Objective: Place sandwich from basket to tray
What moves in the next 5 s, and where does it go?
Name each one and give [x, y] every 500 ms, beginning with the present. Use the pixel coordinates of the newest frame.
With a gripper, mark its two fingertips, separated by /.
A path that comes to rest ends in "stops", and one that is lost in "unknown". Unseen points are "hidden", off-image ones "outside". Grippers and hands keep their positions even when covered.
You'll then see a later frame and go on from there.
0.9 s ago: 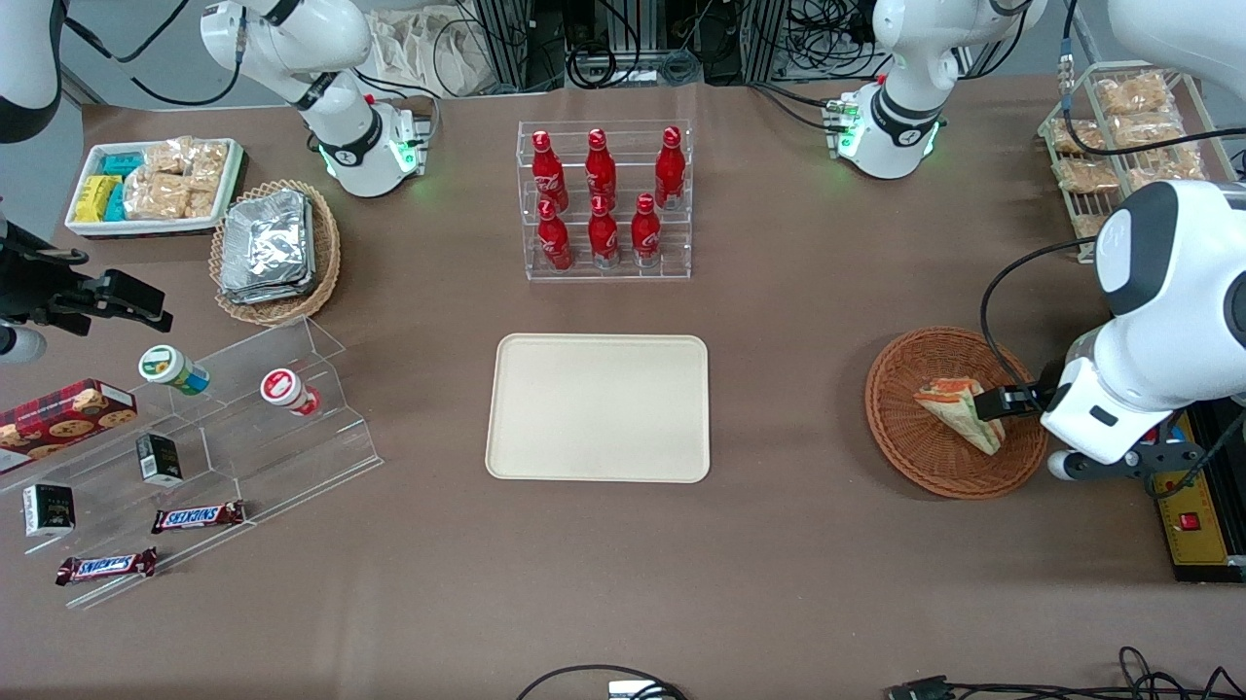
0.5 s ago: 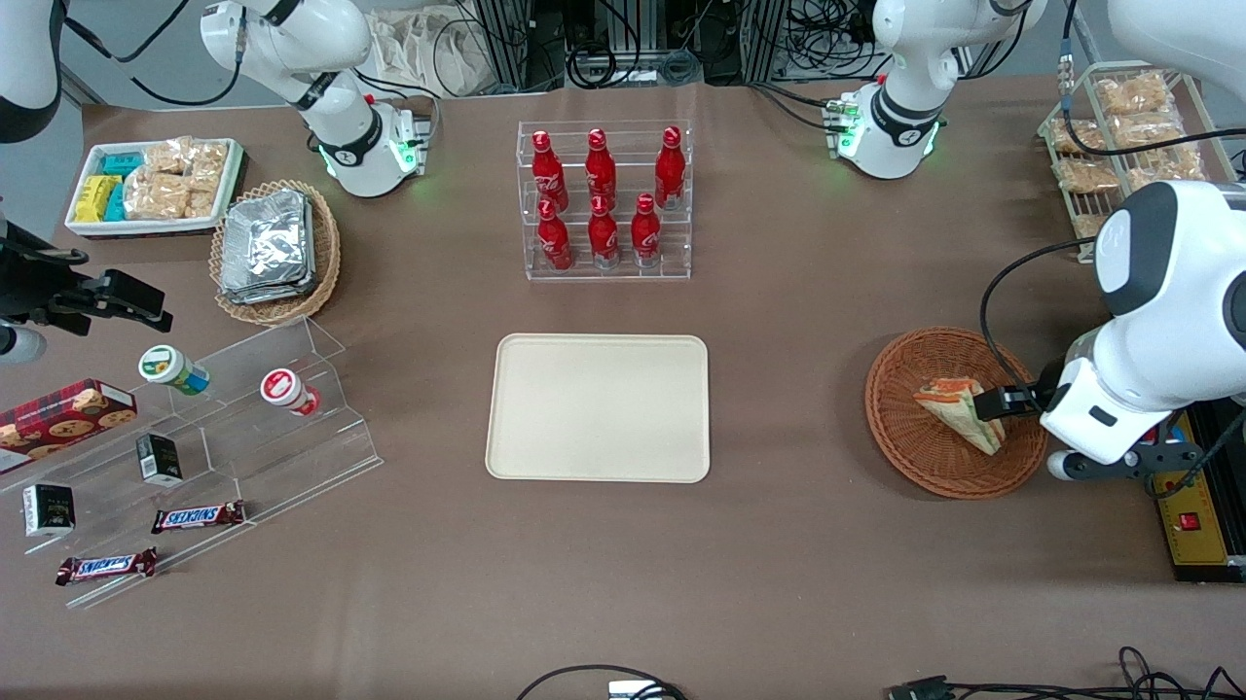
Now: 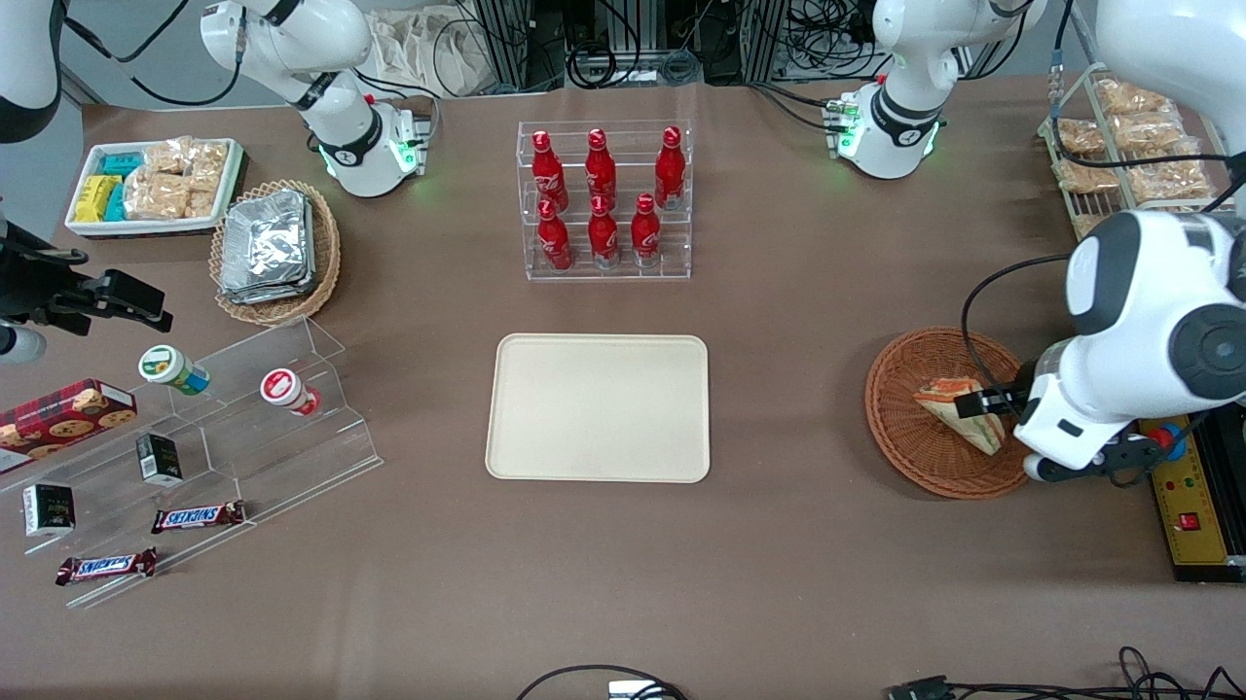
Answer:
wrapped triangular sandwich: [962, 412] [962, 412] [962, 412] [962, 412] [967, 414] [975, 417] [955, 413] [825, 383] [725, 395] [702, 409] [679, 423]
gripper: [968, 407]/[1035, 393] [957, 433]/[1005, 402] [956, 435]/[996, 401] [946, 429]/[979, 395] [955, 421]/[970, 406] [993, 409]/[1003, 402] [952, 406]/[963, 403] [822, 367]/[833, 366] [715, 378]/[725, 379] [676, 404]/[685, 406] [661, 407]/[686, 412]

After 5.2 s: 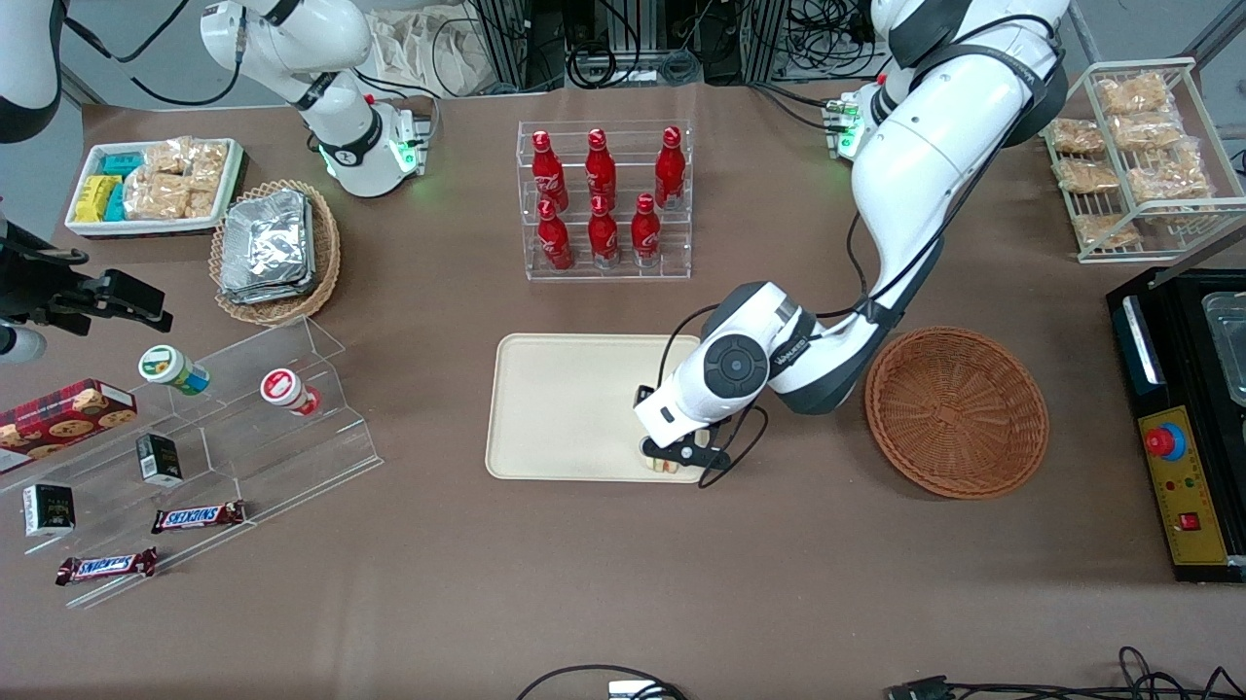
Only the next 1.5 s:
gripper: [651, 410]/[693, 418] [653, 418]/[708, 427] [743, 390]/[805, 393] [844, 368]/[909, 361]

